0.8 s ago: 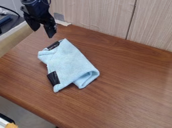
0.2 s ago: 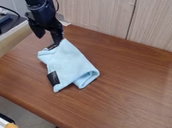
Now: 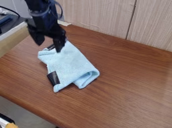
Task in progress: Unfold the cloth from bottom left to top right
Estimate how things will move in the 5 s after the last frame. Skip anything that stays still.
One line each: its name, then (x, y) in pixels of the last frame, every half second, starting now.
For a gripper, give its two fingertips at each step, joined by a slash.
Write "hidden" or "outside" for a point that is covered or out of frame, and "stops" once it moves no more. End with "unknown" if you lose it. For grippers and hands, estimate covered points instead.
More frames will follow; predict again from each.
light blue cloth: (68, 65) (68, 65) (68, 65) (68, 65) (67, 64) (69, 63) (74, 61) (78, 60) (85, 60) stops
black robot gripper: (39, 45)/(58, 52) (36, 62)/(55, 68) (42, 71)/(55, 76) (49, 80)/(55, 84) (48, 81)/(52, 83) (57, 66)/(61, 68) (78, 49)/(81, 50) (100, 49)/(103, 50) (111, 54)/(115, 56) (102, 53)/(116, 59) (96, 50)/(113, 56)

